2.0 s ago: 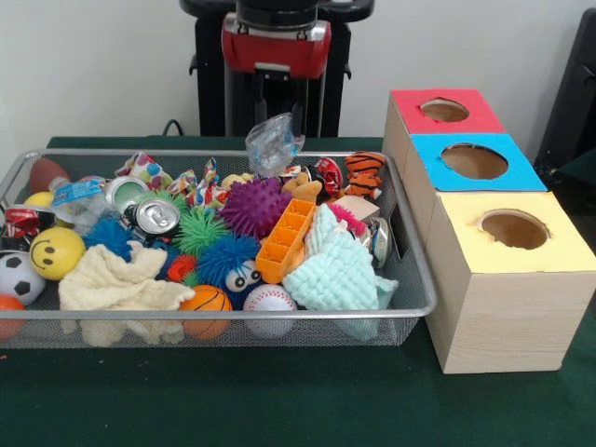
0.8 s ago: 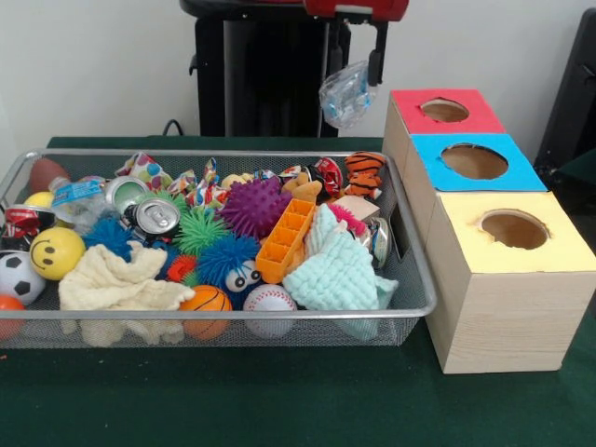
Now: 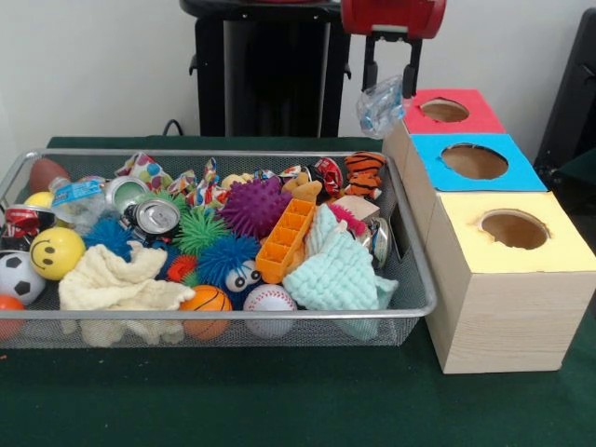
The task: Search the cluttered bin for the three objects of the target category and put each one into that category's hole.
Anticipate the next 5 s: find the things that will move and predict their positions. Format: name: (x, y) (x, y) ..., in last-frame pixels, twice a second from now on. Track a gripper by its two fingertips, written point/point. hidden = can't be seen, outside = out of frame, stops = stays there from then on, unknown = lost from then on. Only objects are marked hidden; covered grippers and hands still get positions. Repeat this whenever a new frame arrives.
crushed clear plastic bottle: (382, 108) (407, 118) (435, 114) (452, 116) (457, 125) (457, 138) (464, 146) (468, 163) hidden hidden hidden
gripper: (398, 98)/(374, 97) (422, 109)/(398, 108) (453, 104)/(429, 102) (476, 101)/(452, 99) (464, 120)/(441, 118) (470, 130)/(447, 127) (479, 137)/(456, 134) (477, 169)/(455, 166) (463, 223)/(442, 219) (469, 222)/(441, 216) (469, 222)/(438, 216)

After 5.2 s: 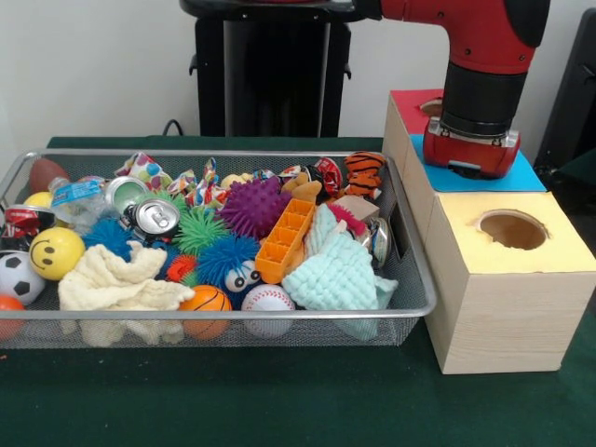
gripper: (469, 222)/(438, 216) (473, 202)/(441, 195) (480, 164)/(446, 158) (477, 156)/(443, 149) (480, 100)/(445, 93) (482, 49)/(445, 43) (480, 48)/(443, 42) (460, 55)/(460, 55) (444, 61)/(444, 61) (331, 84)/(331, 84) (280, 99)/(280, 99)

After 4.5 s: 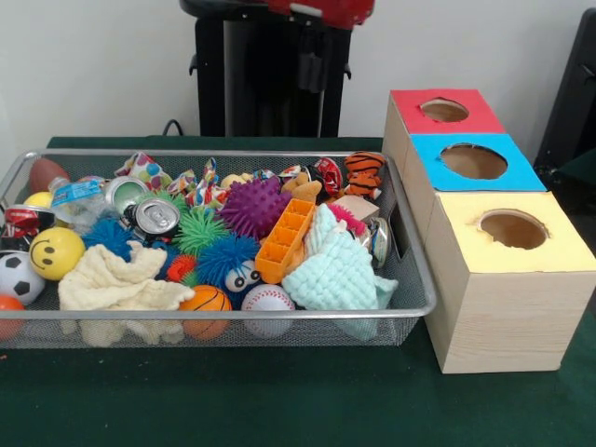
gripper: (314, 87)/(314, 87) (282, 101)/(282, 101) (272, 117)/(272, 117) (245, 128)/(245, 128) (231, 138)/(231, 138) (208, 147)/(208, 147) (169, 148)/(169, 148) (153, 156)/(153, 156) (141, 171)/(141, 171) (133, 171)/(133, 171) (121, 166)/(121, 166)

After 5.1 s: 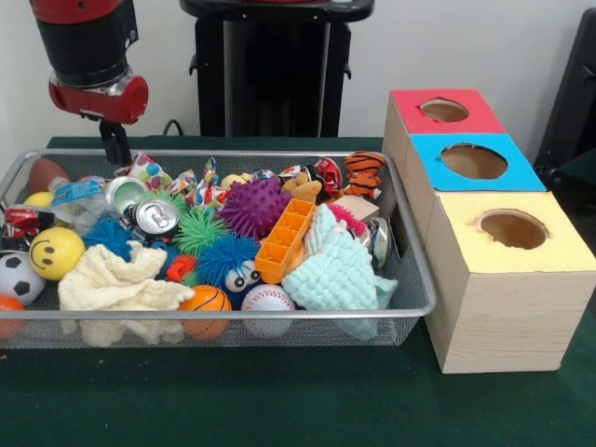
crushed plastic bottle with blue label: (82, 203) (82, 203) (82, 203) (82, 204) (85, 204) (88, 209) (87, 210) (88, 211) (88, 210) (101, 183) (124, 148)
gripper: (122, 166)/(122, 166) (96, 170)/(96, 170) (74, 182)/(74, 182) (92, 193)/(63, 186) (97, 198)/(68, 191) (96, 207)/(68, 200) (93, 210)/(65, 203) (77, 211)/(77, 211) (76, 210)/(76, 210) (79, 185)/(79, 185) (97, 133)/(97, 133)

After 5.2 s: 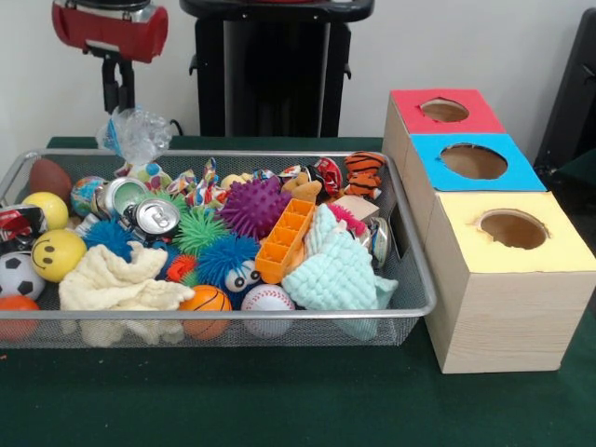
crushed plastic bottle with blue label: (134, 135) (203, 124) (272, 115) (327, 104) (373, 94) (413, 88) (441, 96) (453, 112) (460, 126) (466, 137) (481, 151)
gripper: (113, 116)/(113, 116) (182, 105)/(182, 105) (258, 100)/(258, 100) (317, 86)/(317, 86) (362, 75)/(362, 75) (407, 69)/(407, 69) (432, 78)/(432, 78) (452, 105)/(452, 105) (454, 115)/(454, 115) (457, 126)/(457, 126) (472, 129)/(472, 129)

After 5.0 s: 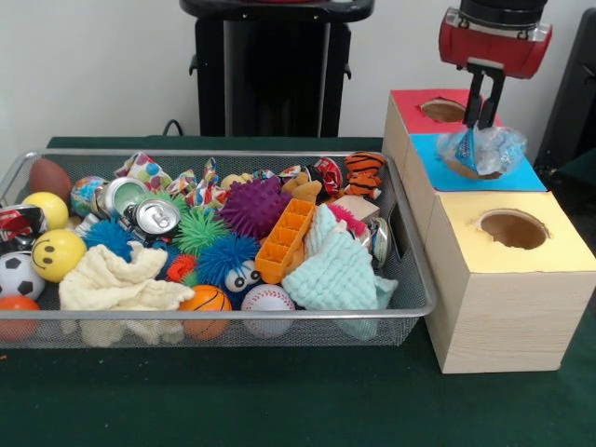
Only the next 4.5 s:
crushed plastic bottle with blue label: (481, 151) (483, 164) (482, 162) (469, 134) (455, 105) (455, 112) (456, 129) (485, 148) (520, 138) (524, 135)
gripper: (472, 129)/(472, 129) (471, 155)/(471, 155) (464, 151)/(464, 151) (450, 116)/(450, 116) (445, 85)/(445, 85) (444, 92)/(444, 92) (445, 112)/(445, 112) (476, 124)/(476, 124) (506, 116)/(506, 116) (508, 114)/(508, 114)

